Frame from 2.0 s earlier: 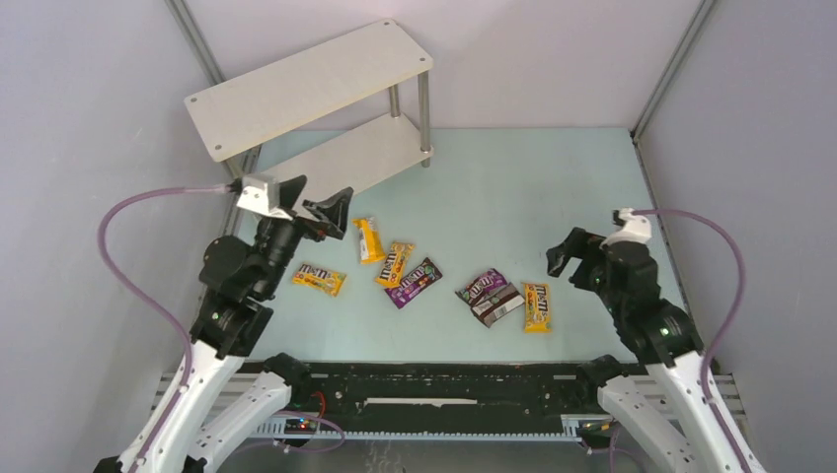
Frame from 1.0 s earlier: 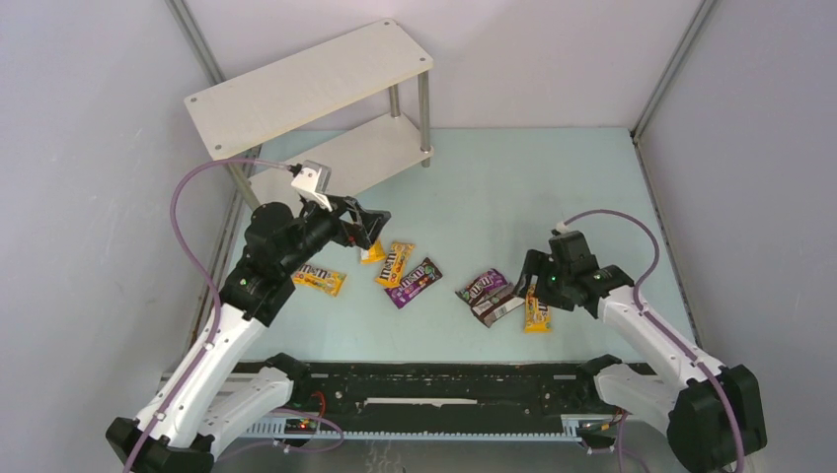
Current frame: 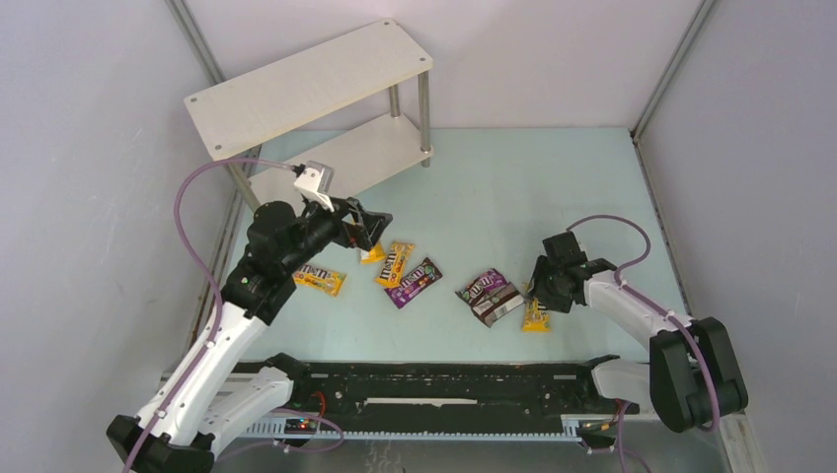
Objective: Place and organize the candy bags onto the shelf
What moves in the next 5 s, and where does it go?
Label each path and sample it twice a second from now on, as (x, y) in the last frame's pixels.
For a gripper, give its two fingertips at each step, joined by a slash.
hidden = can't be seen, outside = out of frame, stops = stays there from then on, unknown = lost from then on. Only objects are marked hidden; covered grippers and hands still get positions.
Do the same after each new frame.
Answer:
yellow M&M's bag: (535, 307) (530, 303) (530, 302) (534, 303) (534, 302) (531, 295) (519, 279) (493, 267) (475, 263) (473, 254) (465, 250)
robot's left gripper: (358, 203)/(390, 214) (365, 207)/(395, 218) (385, 222)/(411, 229) (386, 222)/(412, 230) (386, 222)/(412, 230) (386, 222)/(412, 230) (395, 226)/(420, 233) (473, 301)/(484, 300) (470, 282)/(470, 277) (464, 274)/(464, 271) (460, 267)/(460, 267)
robot's right gripper: (528, 300)/(547, 307) (526, 293)/(540, 298) (521, 290)/(536, 295) (536, 290)/(547, 303) (542, 289)/(547, 300) (536, 289)/(537, 292) (529, 275)/(529, 275) (497, 260)/(497, 260) (477, 260)/(477, 260) (475, 252)/(475, 252) (473, 248)/(473, 250)

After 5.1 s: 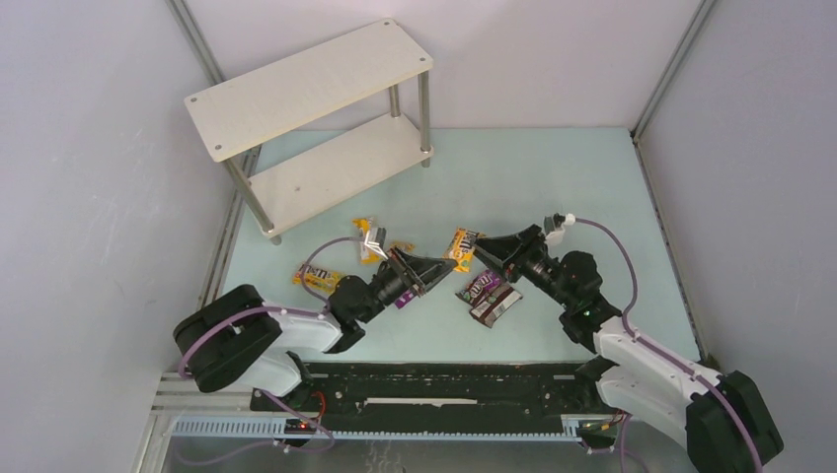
yellow M&M's bag: (463, 250) (420, 208) (406, 170) (405, 148) (402, 146) (403, 143) (403, 146) (403, 151) (403, 152) (405, 149) (406, 145)
robot's left gripper: (455, 260)/(455, 260) (414, 222)/(414, 221) (404, 168)/(404, 167) (411, 151)/(411, 150) (405, 152)/(405, 152) (407, 151)/(407, 149) (408, 155)/(408, 142) (408, 163)/(409, 145) (407, 185)/(408, 157) (409, 177)/(410, 163) (411, 162)/(411, 158)
robot's right gripper: (474, 240)/(475, 249) (513, 187)/(522, 198) (539, 157)/(548, 166) stops

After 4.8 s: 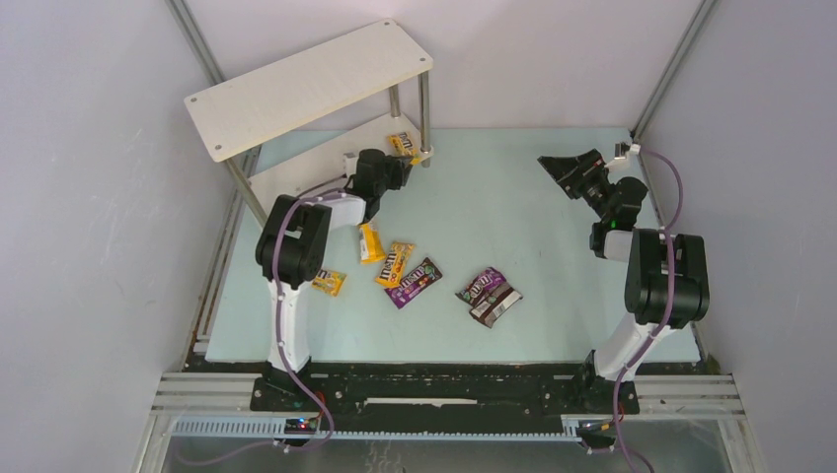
yellow M&M's bag: (394, 264) (394, 264) (394, 264) (394, 264) (394, 264) (394, 264) (394, 262) (401, 252) (415, 236) (408, 234) (404, 235)
robot's left gripper: (410, 164)/(410, 157) (414, 156)/(414, 152) (408, 189)/(415, 166) (391, 232)/(415, 220) (364, 256)/(394, 253) (364, 258)/(394, 254) (371, 279)/(399, 273) (376, 276)/(397, 267) (391, 269)/(396, 260) (398, 257)/(395, 252) (395, 256)/(393, 253)
robot's right gripper: (543, 157)/(551, 168) (542, 157)/(551, 167) (534, 164)/(545, 175) (447, 188)/(466, 190) (403, 252)/(424, 254) (398, 245)/(413, 250) (401, 247)/(408, 250) (414, 244)/(414, 244) (439, 217)/(439, 217) (420, 219)/(420, 219) (418, 220)/(418, 220)

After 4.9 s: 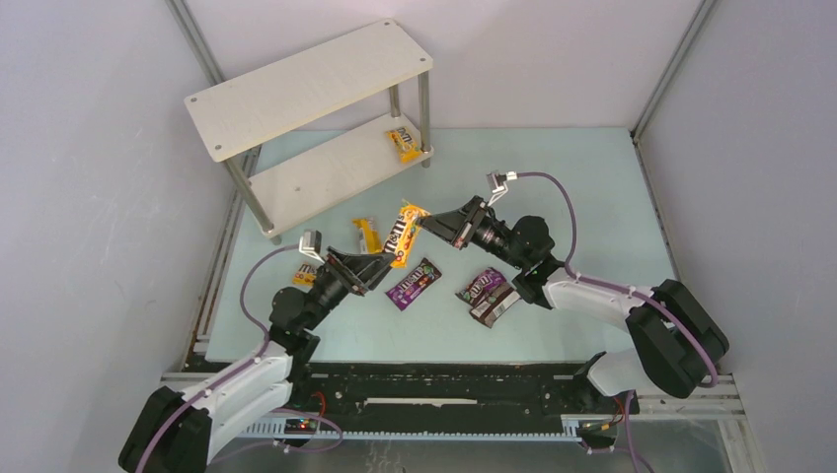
yellow M&M's bag: (404, 235) (404, 235) (405, 234) (394, 201) (383, 167) (373, 145) (374, 153) stops
robot's left gripper: (396, 257)/(393, 253) (396, 255)/(395, 253) (398, 248)/(398, 247) (402, 229)/(402, 228) (383, 180)/(383, 178) (376, 156)/(376, 154) (378, 162)/(378, 159) (383, 165)/(384, 162) (385, 162)/(385, 159) (387, 166)/(388, 156) (389, 171)/(391, 153)
robot's right gripper: (418, 221)/(418, 221) (418, 221)/(418, 221) (419, 219)/(419, 219) (463, 183)/(468, 189) (492, 183)/(501, 190) (503, 184)/(510, 191) stops

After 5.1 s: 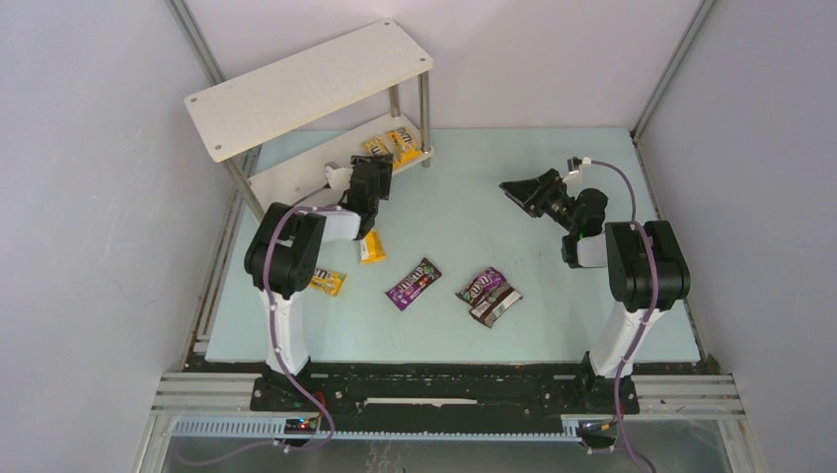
yellow candy bag with white label: (369, 240) (369, 240) (369, 240) (369, 240) (370, 240) (373, 239) (367, 241) (367, 221) (367, 199) (361, 191) (356, 175)
robot's left gripper: (388, 175)/(390, 155) (386, 192)/(395, 169) (360, 242)/(384, 227) (354, 265)/(376, 250) (365, 253)/(378, 243) (373, 252)/(377, 248) (369, 251)/(369, 251) (371, 239)/(371, 239) (369, 203)/(369, 203) (362, 196)/(362, 196) (357, 180)/(357, 180)
robot's right gripper: (503, 183)/(508, 190) (503, 183)/(508, 190) (490, 192)/(497, 199) (482, 197)/(491, 202) (485, 196)/(494, 201) (486, 195)/(494, 200) (487, 194)/(495, 199) stops

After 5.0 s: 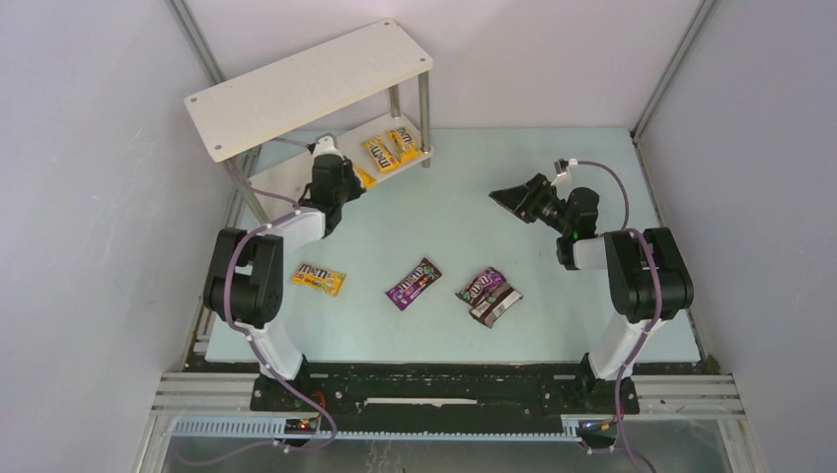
robot's left gripper: (358, 180)/(358, 180) (350, 190)/(360, 185) (336, 204)/(350, 185) (348, 188)/(350, 172) (346, 179)/(346, 167) (350, 172)/(351, 162) (352, 178)/(354, 160) (353, 182)/(356, 171) (359, 174)/(360, 172) (357, 171)/(358, 168) (352, 183)/(356, 168)

